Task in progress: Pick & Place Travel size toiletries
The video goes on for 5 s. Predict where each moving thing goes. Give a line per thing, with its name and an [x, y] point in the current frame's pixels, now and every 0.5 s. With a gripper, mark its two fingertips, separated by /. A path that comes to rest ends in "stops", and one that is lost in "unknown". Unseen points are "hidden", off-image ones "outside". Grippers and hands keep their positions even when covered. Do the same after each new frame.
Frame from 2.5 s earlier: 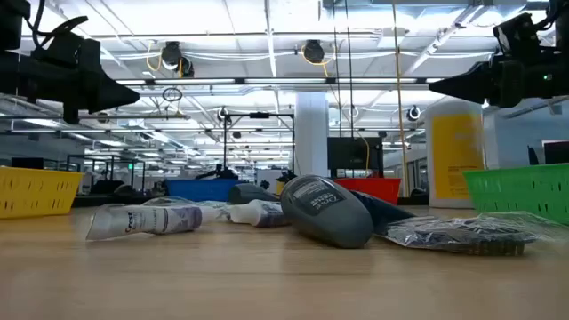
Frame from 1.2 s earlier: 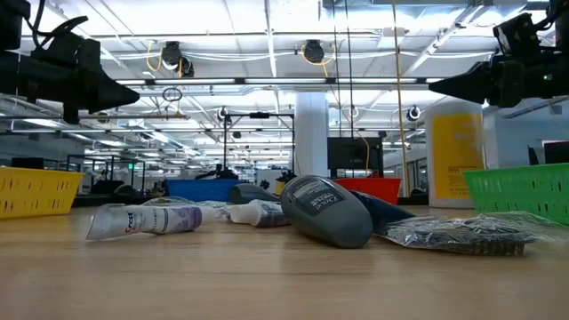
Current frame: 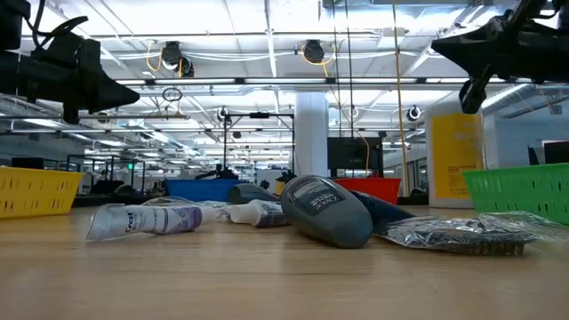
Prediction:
dark blue toiletry tube: [378, 213] [378, 213] [378, 213] [379, 213] [388, 181] [419, 140] [466, 162] [513, 184] [541, 199] hidden hidden
robot's right gripper: [432, 60]/[432, 61] [405, 66]/[405, 67] [378, 118]/[358, 129] [403, 209]/[368, 204] [381, 196]/[369, 197] [452, 82]/[452, 99] [528, 138]/[540, 144] [546, 168]/[558, 169] [550, 179]/[565, 179] [478, 103]/[492, 119] [374, 27]/[367, 59]

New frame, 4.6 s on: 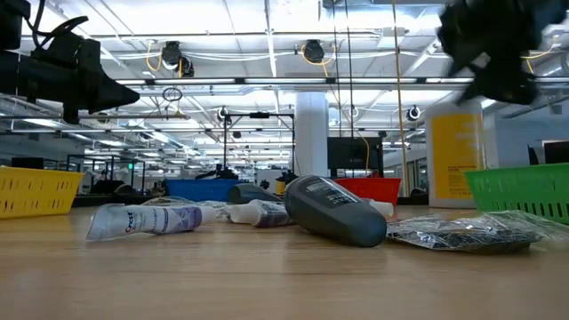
plastic-wrapped hairbrush: [469, 233] [469, 233] [470, 233] [474, 228] [469, 217] [425, 193] [426, 202] [435, 215] [434, 214] [405, 178] [368, 142]
robot's right gripper: [438, 70]/[446, 92] [383, 56]/[379, 90] [443, 174]/[443, 207] [464, 214]/[453, 225] [453, 153]/[452, 153] [433, 141]/[433, 141] [459, 184]/[451, 185] [416, 184]/[421, 190] [431, 207]/[432, 209] [412, 176]/[412, 176] [363, 115]/[363, 115]

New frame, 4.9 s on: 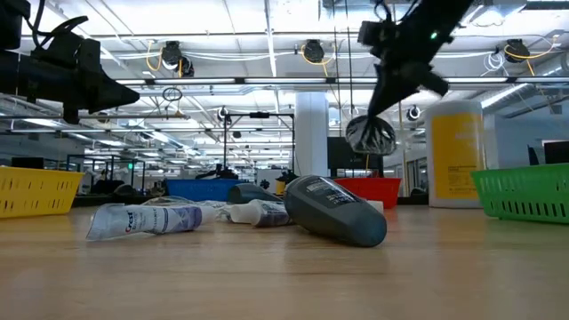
plastic-wrapped hairbrush: [371, 136] [357, 164] [357, 175] hidden hidden hidden hidden hidden hidden hidden hidden
robot's left gripper: [140, 97]/[140, 95] [140, 96]/[140, 95] [140, 97]/[140, 95] [140, 97]/[140, 95] [140, 97]/[140, 95] [132, 80]/[133, 79] [169, 88]/[169, 86] [241, 133]/[249, 134] [250, 170]/[269, 178] [252, 184]/[272, 188] [252, 194]/[266, 199]
robot's right gripper: [370, 112]/[370, 112] [354, 143]/[354, 143] [359, 154]/[358, 154] [355, 143]/[354, 135] [314, 101]/[311, 102] [325, 126]/[323, 127] [320, 131]/[319, 131] [319, 137]/[318, 135] [319, 140]/[318, 138] [321, 147]/[320, 146] [322, 151]/[321, 150]

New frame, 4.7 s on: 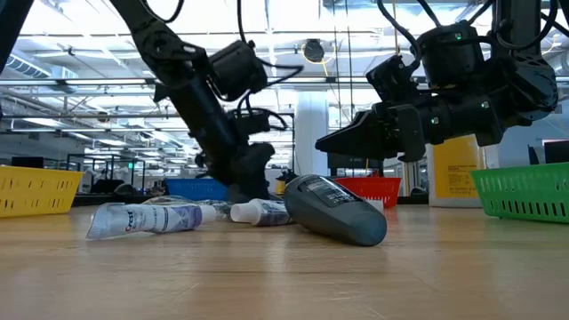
dark gray toiletry bottle: [252, 196] [246, 196] [240, 196] [235, 196] [237, 192] [228, 169] [213, 153] [212, 175] hidden hidden hidden
robot's left gripper: [249, 197]/[268, 203] [250, 194]/[258, 198] [241, 134]/[246, 135] [235, 172]/[247, 173] [230, 204]/[244, 208] [232, 150]/[239, 155] [209, 153]/[208, 163] [215, 175]/[212, 186] [213, 148]/[211, 161] [228, 132]/[233, 130] [214, 176]/[225, 171]
robot's right gripper: [321, 147]/[320, 146] [322, 151]/[321, 150] [322, 147]/[320, 146] [322, 147]/[320, 146] [322, 147]/[321, 147] [322, 148]/[321, 148] [322, 148]/[321, 148] [322, 149]/[321, 149] [322, 150]/[321, 150] [347, 111]/[345, 112] [375, 98]/[373, 100]

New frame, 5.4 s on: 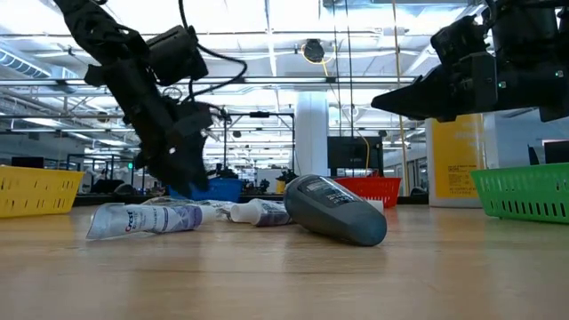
plastic-wrapped hairbrush: [182, 209] [186, 209] [156, 153] [125, 97] [96, 108] [66, 136] [37, 163] hidden hidden hidden hidden
yellow plastic basket: [32, 192] [32, 192] [32, 192] [32, 192] [33, 192] [34, 192] [34, 192] [37, 191] [41, 191] [44, 190] [55, 192]
robot's left gripper: [193, 197]/[208, 191] [208, 216]/[213, 213] [219, 177]/[219, 177] [165, 75]/[165, 75] [51, 117]/[51, 117] [38, 143]/[39, 143] [34, 149]/[43, 153] [34, 145]/[43, 148] [24, 174]/[24, 175] [73, 184]/[73, 184] [78, 186]/[78, 186]

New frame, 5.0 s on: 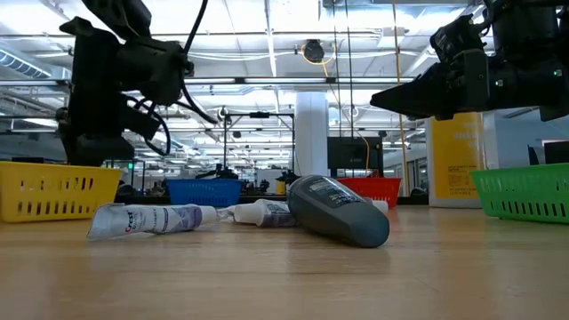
yellow plastic basket: [55, 192] [93, 192] [93, 192] [90, 192] stops
robot's left gripper: [78, 186]/[78, 186] [147, 183]/[147, 183] [121, 175]/[121, 176] [84, 198]/[84, 198] [90, 186]/[90, 187] [206, 122]/[207, 122] [254, 167]/[262, 162] [275, 188]/[283, 177] [266, 181]/[250, 179] [264, 193]/[257, 190] [271, 212]/[269, 216]

